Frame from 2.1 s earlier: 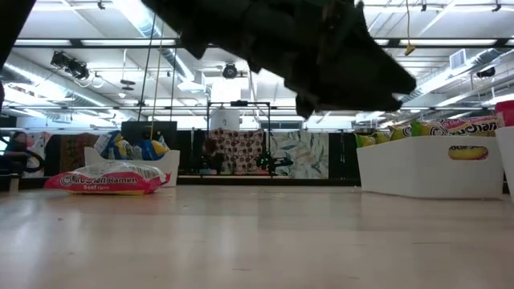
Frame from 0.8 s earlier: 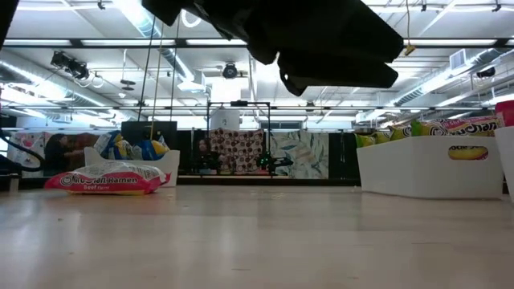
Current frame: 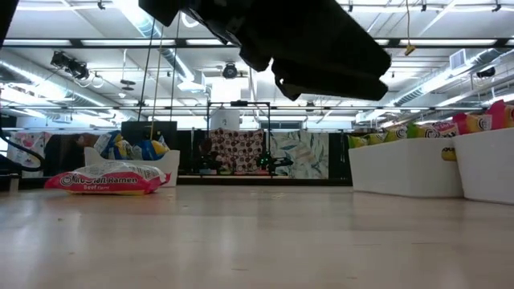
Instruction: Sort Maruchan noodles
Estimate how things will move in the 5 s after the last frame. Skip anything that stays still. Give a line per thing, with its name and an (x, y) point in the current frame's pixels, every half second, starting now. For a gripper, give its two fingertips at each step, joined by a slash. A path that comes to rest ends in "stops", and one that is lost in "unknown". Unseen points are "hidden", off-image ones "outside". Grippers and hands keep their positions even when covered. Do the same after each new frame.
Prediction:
red Maruchan beef ramen packet: (108, 178) (108, 178) (108, 178) (108, 178) (108, 178) (124, 178) (155, 173) (203, 156) (235, 134) (261, 124) (283, 119)
robot's left gripper: (382, 91)/(387, 67) (249, 114)/(236, 102) (153, 144)/(148, 148) (127, 136)/(118, 145) (90, 134)/(78, 151) (96, 169)/(82, 194) (128, 178)/(128, 183) (187, 138)/(187, 138) (204, 121)/(204, 121) (236, 115)/(236, 115) (260, 97)/(260, 96)
robot's right gripper: outside outside outside outside outside outside outside outside (324, 3)/(312, 14) (256, 79)/(251, 69) (273, 106)/(268, 97)

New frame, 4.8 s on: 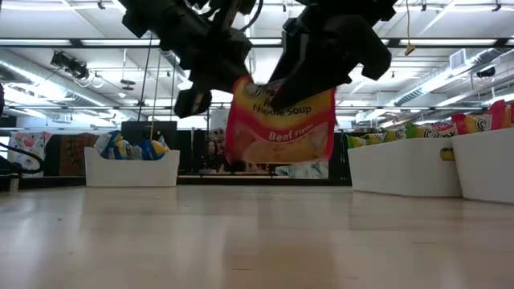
red Maruchan beef ramen packet: (280, 122) (286, 116) (312, 126) (450, 33) hidden hidden hidden hidden hidden hidden hidden
robot's left gripper: (258, 100)/(258, 99) (268, 90)/(268, 88) (272, 40)/(275, 11) (260, 0)/outside outside outside outside outside outside outside outside
robot's right gripper: (273, 106)/(266, 95) (273, 101)/(271, 98) (300, 98)/(299, 98) outside outside outside outside outside outside outside outside

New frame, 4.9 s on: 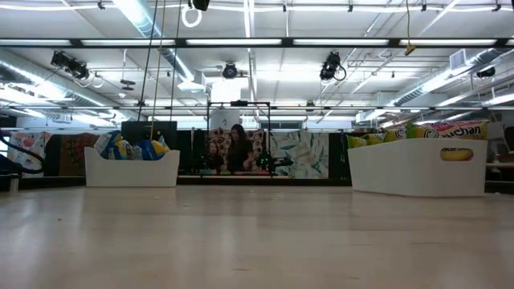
robot's left gripper: outside outside (266, 9)/outside outside (254, 1)/outside outside (196, 26)/(194, 13) (170, 24)/(166, 9) (148, 39)/(142, 24) (132, 51)/(125, 37) (130, 61)/(123, 50)
robot's right gripper: outside outside (452, 29)/(451, 30) (399, 4)/(398, 5) outside (425, 16)/(424, 17) (405, 19)/(404, 19) outside outside (415, 4)/(415, 4) (405, 43)/(405, 43)

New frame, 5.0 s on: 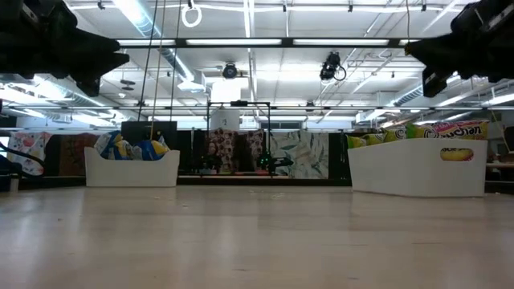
robot's left gripper: (130, 61)/(123, 50) (114, 40)/(114, 40) (136, 66)/(136, 65) (139, 70)/(139, 70) (133, 66)/(133, 66) (138, 79)/(138, 79) stops
robot's right gripper: (405, 43)/(405, 43) (410, 49)/(410, 49) (411, 52)/(411, 53) (408, 62)/(407, 63) (407, 66)/(406, 67) (408, 67)/(407, 67) (404, 72)/(403, 73) stops

